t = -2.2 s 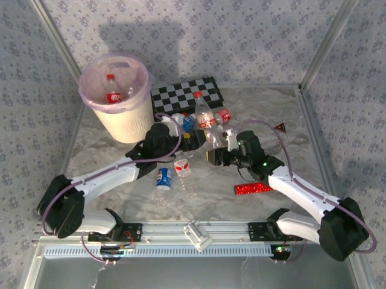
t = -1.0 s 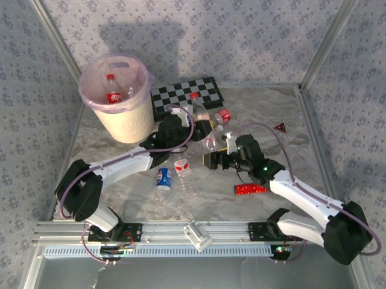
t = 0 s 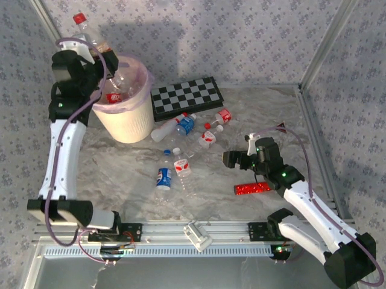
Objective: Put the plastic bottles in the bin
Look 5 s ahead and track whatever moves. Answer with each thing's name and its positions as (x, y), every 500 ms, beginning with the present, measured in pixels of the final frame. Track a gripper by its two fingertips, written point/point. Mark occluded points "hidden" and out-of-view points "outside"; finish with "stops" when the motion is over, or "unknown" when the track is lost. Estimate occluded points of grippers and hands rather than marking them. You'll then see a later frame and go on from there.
red-capped bottle with worn red label: (104, 57) (113, 72) (122, 88) (126, 94) stops
blue-capped Pepsi bottle: (164, 178) (164, 178) (164, 178) (164, 178) (164, 178) (164, 178) (164, 178) (164, 171) (164, 164) (152, 129) (117, 69)
robot's left gripper: (101, 56)/(112, 53) (116, 82)/(126, 81) (123, 99)/(133, 99) (112, 88)/(133, 88) (100, 79)/(125, 81) (128, 113)/(151, 120) (149, 173)/(168, 176) (157, 179)/(174, 179) (160, 178)/(169, 178) (159, 134)/(167, 135) (114, 75)/(122, 75)
robot's right gripper: (225, 154)/(244, 153) (227, 156)/(246, 155) (229, 156)/(248, 156) (230, 156)/(249, 157) (232, 154)/(251, 157) (233, 154)/(252, 158) (232, 150)/(251, 154) stops

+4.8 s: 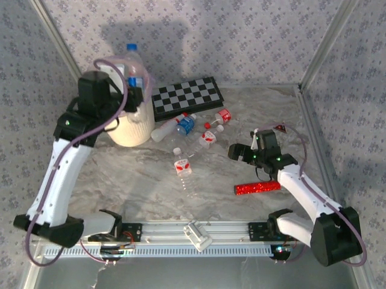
blue-capped Pepsi bottle: (135, 83) (121, 77) (125, 89) (128, 95) (128, 94) (130, 96) stops
white-capped bottle with red and white label: (185, 172) (185, 172) (185, 172) (185, 172) (185, 172) (185, 172) (185, 172) (184, 172) (186, 164) (199, 140) (206, 123)
red-capped Coca-Cola bottle: hidden (112, 100) hidden hidden hidden (106, 105) hidden hidden hidden hidden (106, 105)
robot's left gripper: (131, 90)/(139, 91) (114, 73)/(122, 73) (123, 98)/(129, 98) (124, 106)/(135, 106) (125, 103)/(143, 103) (116, 90)/(138, 92) (104, 85)/(130, 88) (115, 109)/(140, 111) (117, 108)/(141, 108) (154, 110)/(174, 112) (189, 124)/(207, 126)
robot's right gripper: (231, 151)/(250, 155) (234, 152)/(253, 157) (235, 154)/(254, 158) (235, 154)/(254, 158) (235, 155)/(254, 159) (214, 168)/(234, 166) (183, 191)/(201, 180) (185, 193)/(201, 183) (190, 184)/(201, 178) (207, 148)/(216, 146) (204, 147)/(212, 144)

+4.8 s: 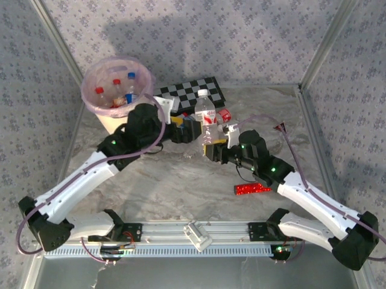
white-capped bottle with red and white label: (207, 123) (204, 122) (194, 117) (152, 89) (119, 69) (119, 85) (120, 93) (118, 92) (118, 94) (119, 95) hidden
robot's left gripper: (182, 120)/(201, 124) (193, 124)/(211, 125) (198, 125)/(207, 125) (175, 96)/(184, 97) (109, 68)/(120, 67) (115, 89)/(125, 90) (114, 97)/(131, 101) (109, 85)/(127, 89) (116, 95)/(124, 96) (115, 92)/(130, 93) (119, 70)/(145, 79)
robot's right gripper: (205, 146)/(213, 143) (202, 146)/(209, 143) (197, 148)/(209, 143) (206, 149)/(224, 143) (210, 153)/(228, 148) (210, 153)/(229, 149) (210, 155)/(229, 151) (211, 155)/(229, 151) (213, 155)/(232, 152) (222, 151)/(241, 153) (229, 150)/(247, 157)

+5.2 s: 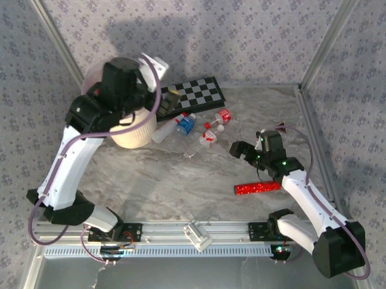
white-capped bottle with red and white label: hidden (118, 96) (118, 96) (118, 96) (118, 96) (118, 96) (117, 97) (117, 98) (114, 98) (110, 97) (108, 97)
white-capped bottle with red and white label: (204, 141) (204, 141) (207, 145) (207, 143) (199, 121) (159, 79) (117, 67) (130, 88) (129, 90) (128, 93) hidden
robot's left gripper: (148, 76)/(174, 92) (195, 133)/(212, 147) (197, 142)/(213, 154) (201, 142)/(212, 149) (201, 129)/(209, 135) (153, 72)/(163, 76) (114, 75)/(124, 77) (120, 91)/(135, 93) (119, 81)/(130, 82) (122, 92)/(135, 93) (135, 68)/(158, 77)
robot's right gripper: (232, 149)/(249, 157) (241, 148)/(257, 157) (242, 152)/(258, 161) (242, 153)/(258, 163) (243, 153)/(259, 163) (242, 152)/(257, 162) (242, 152)/(257, 162) (242, 153)/(257, 162) (241, 153)/(256, 162) (241, 152)/(256, 162) (242, 148)/(257, 158)

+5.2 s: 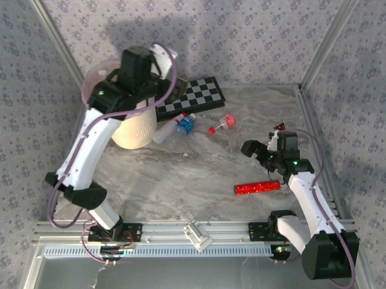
red-capped clear bottle with red label: (229, 121) (229, 121) (229, 121) (229, 114) (232, 91) (168, 67) (121, 76) (112, 81) (112, 84) (114, 89) (119, 93)
robot's left gripper: (160, 70)/(182, 82) (213, 93)/(231, 103) (220, 106)/(236, 112) (220, 118)/(231, 122) (224, 101)/(233, 105) (176, 61)/(187, 66) (106, 84)/(118, 84) (103, 85)/(120, 84) (104, 79)/(114, 79) (114, 88)/(117, 88) (123, 90)/(126, 90)
robot's right gripper: (243, 148)/(259, 158) (245, 155)/(260, 166) (245, 159)/(261, 170) (246, 160)/(261, 171) (245, 160)/(261, 171) (244, 158)/(259, 169) (242, 157)/(257, 168) (241, 158)/(256, 169) stops

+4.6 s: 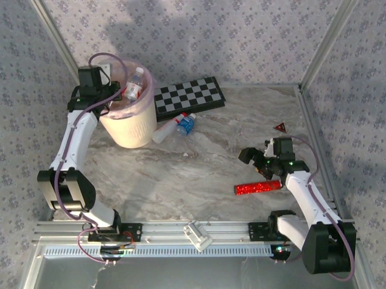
white-capped bottle with blue label: (182, 129) (182, 129) (183, 131) (183, 131) (183, 132) (185, 132) (188, 134) (199, 141) (200, 137) (197, 136) (195, 138)
robot's left gripper: (114, 88)/(118, 88) (127, 91)/(130, 91) (130, 93)/(135, 93) (122, 86)/(140, 89) (175, 107)/(192, 115) (175, 134)/(192, 138) (181, 138)/(191, 142) (191, 144)/(200, 148) (192, 147)/(200, 152) (190, 146)/(197, 151) (189, 142)/(201, 149)
robot's right gripper: (240, 157)/(255, 168) (238, 157)/(253, 167) (236, 156)/(252, 165) (235, 155)/(251, 164) (235, 154)/(252, 163) (237, 154)/(254, 164) (236, 155)/(253, 164) (220, 132)/(234, 138) (207, 121)/(221, 126) (202, 115)/(209, 116) (195, 118)/(200, 118)

